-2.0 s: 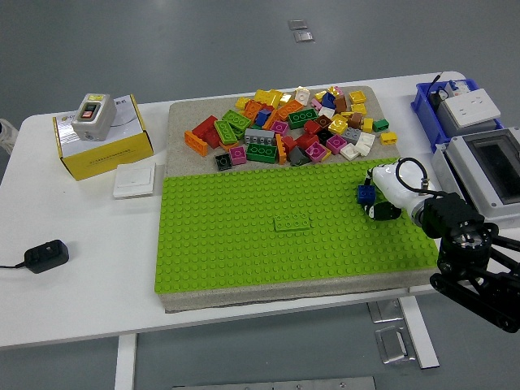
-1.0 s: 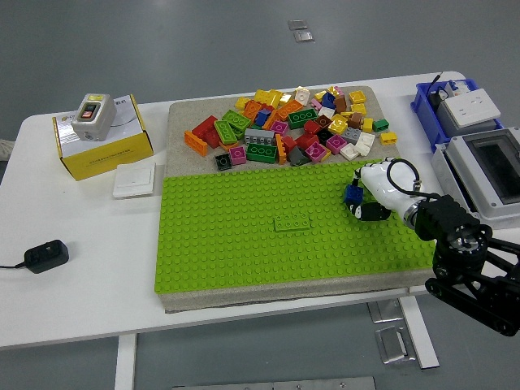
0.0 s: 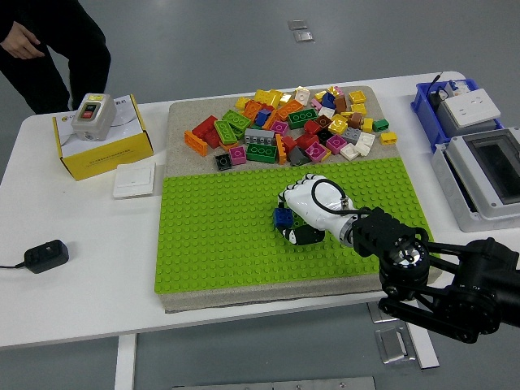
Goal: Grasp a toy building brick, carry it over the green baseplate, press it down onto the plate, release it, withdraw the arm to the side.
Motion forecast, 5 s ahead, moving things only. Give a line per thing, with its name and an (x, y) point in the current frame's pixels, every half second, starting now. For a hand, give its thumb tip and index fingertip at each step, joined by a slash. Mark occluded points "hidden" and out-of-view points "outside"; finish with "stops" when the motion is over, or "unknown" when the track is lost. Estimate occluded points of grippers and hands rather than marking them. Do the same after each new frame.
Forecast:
human hand on the left: (39, 43)/(44, 55) (84, 61)/(83, 71) (158, 95)/(149, 112) (205, 160)/(162, 198) (205, 161)/(176, 199) stops
human hand on the right: outside outside (258, 20)/(260, 26) (274, 35)/(274, 39) (290, 41)/(289, 46) (291, 44)/(288, 49) stops

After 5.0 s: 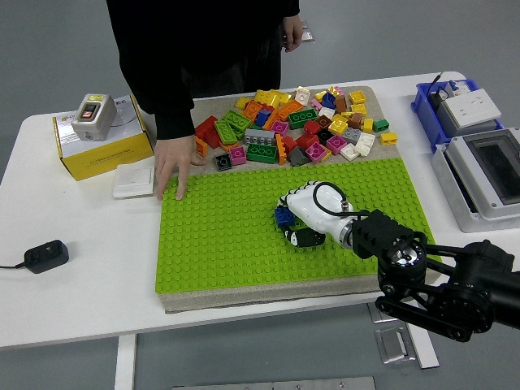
white robot hand: (282, 227)/(280, 207) (282, 228)/(280, 208) (283, 227)/(281, 208) (283, 228)/(281, 208) (282, 228)/(281, 208) (282, 228)/(281, 208) (282, 228)/(273, 206) (281, 228)/(273, 206) (284, 224)/(273, 193) (288, 220)/(277, 193) (289, 221)/(282, 200)

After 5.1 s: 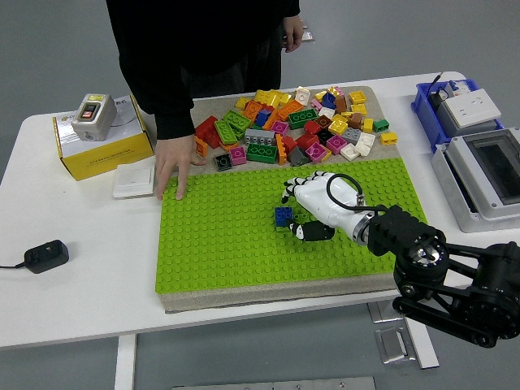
white robot hand: (289, 221)/(284, 202) (287, 225)/(284, 208) (284, 227)/(283, 211) (285, 232)/(284, 215) (287, 233)/(286, 216) (288, 233)/(287, 217) (288, 229)/(285, 214) (296, 208)/(288, 195) (337, 169)/(331, 158) (376, 161)/(375, 150) (376, 161)/(387, 157)
human hand on the left: (205, 163)/(179, 199) (205, 163)/(179, 199) (205, 163)/(179, 199) (205, 163)/(179, 199) (205, 163)/(179, 199) (205, 163)/(179, 199) (194, 140)/(168, 171) (138, 47)/(119, 57) (88, 36)/(86, 42) outside outside
human hand on the right: (290, 47)/(287, 52) (290, 47)/(287, 52) (290, 47)/(287, 52) (290, 47)/(287, 52) (290, 47)/(287, 52) (290, 47)/(287, 52) (288, 49)/(286, 53) (269, 55)/(273, 58) (185, 61)/(189, 65) (41, 89)/(45, 93) outside

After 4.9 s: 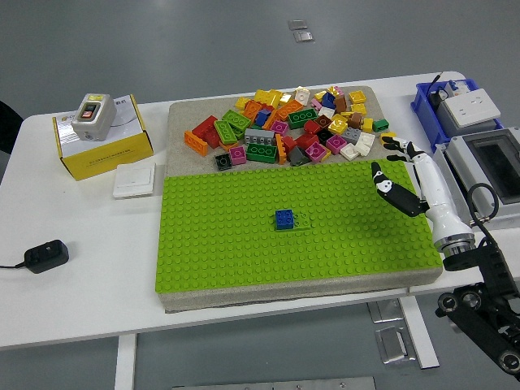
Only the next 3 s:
white robot hand: (375, 163)/(386, 158) (381, 154)/(389, 155) (423, 127)/(435, 127) (430, 119)/(436, 116) (417, 127)/(423, 124) (412, 131)/(418, 127) (423, 123)/(431, 116)

